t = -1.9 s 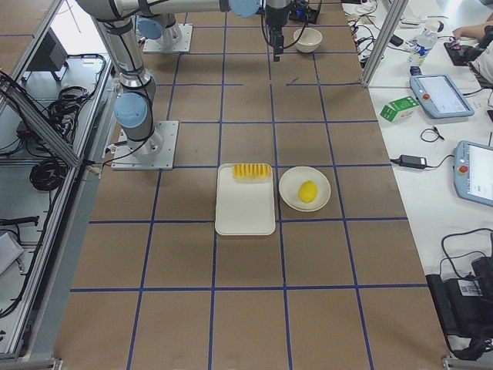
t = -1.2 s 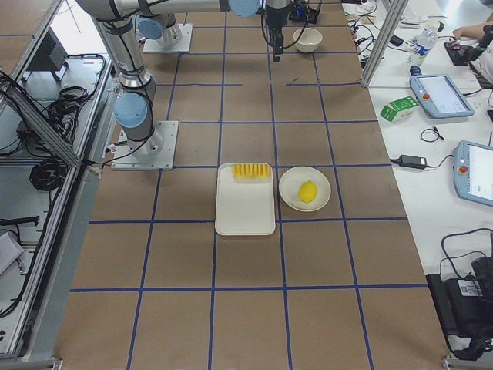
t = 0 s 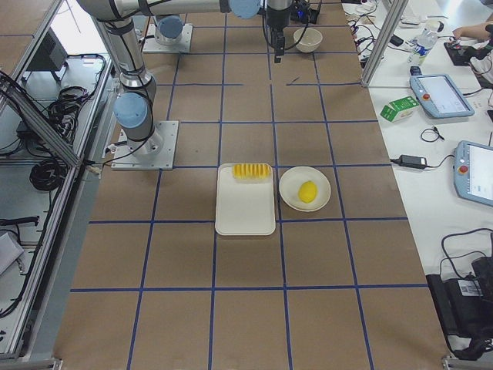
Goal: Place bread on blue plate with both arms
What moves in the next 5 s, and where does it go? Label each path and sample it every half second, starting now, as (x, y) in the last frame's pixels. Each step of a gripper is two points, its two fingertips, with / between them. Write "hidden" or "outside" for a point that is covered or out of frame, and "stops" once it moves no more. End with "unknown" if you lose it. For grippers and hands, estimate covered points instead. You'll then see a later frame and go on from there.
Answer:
yellow ridged bread: (251, 171) (251, 171) (251, 171) (251, 171) (251, 171) (252, 172) (252, 172) (253, 172) (254, 171) (255, 170) (258, 163)
robot's right gripper: (274, 47)/(277, 62) (276, 87)/(277, 103) (261, 138)/(260, 155) (252, 154)/(252, 172) (251, 159)/(252, 176) (249, 165)/(249, 182) (248, 171)/(248, 180) (251, 173)/(251, 175) (254, 171)/(254, 173) stops

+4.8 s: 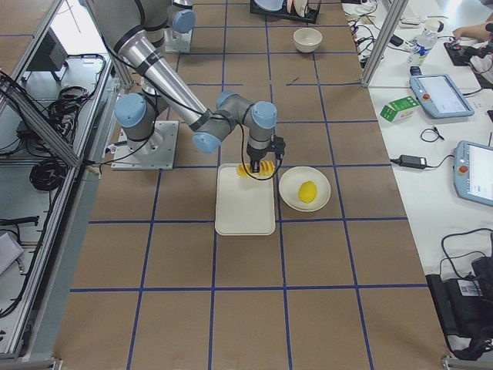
yellow ridged bread: (255, 169) (261, 156) (268, 143) (278, 130) (284, 123) (280, 114) (279, 104) (278, 92) (273, 83) (265, 79) (258, 80)
blue plate: (270, 1) hidden hidden (260, 14) (258, 48) (259, 70) (260, 77) stops
robot's left gripper: outside outside outside (263, 5)/(263, 5) (267, 39)/(267, 39) (265, 59)/(265, 59) (268, 64)/(268, 64) (278, 55)/(275, 58) (279, 24)/(274, 31) outside/(270, 3) outside
robot's right gripper: (253, 170)/(253, 172) (255, 166)/(255, 168) (266, 143)/(266, 145) (276, 132)/(276, 134) (282, 124)/(282, 126) (278, 115)/(278, 117) (275, 106)/(275, 108) (276, 94)/(276, 95) (271, 83)/(271, 84) (261, 76)/(260, 77) (259, 72)/(257, 81)

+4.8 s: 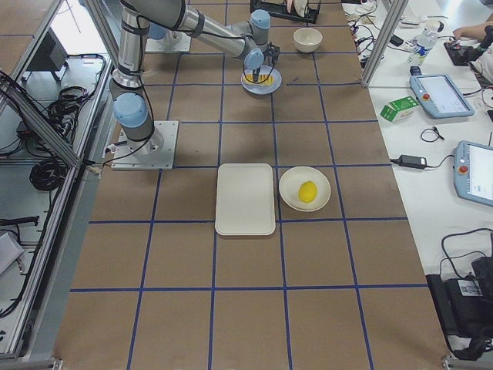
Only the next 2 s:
robot's right gripper: (257, 75)/(256, 80) (268, 67)/(266, 81) (277, 71)/(278, 86) (272, 63)/(272, 78) (259, 60)/(259, 75)

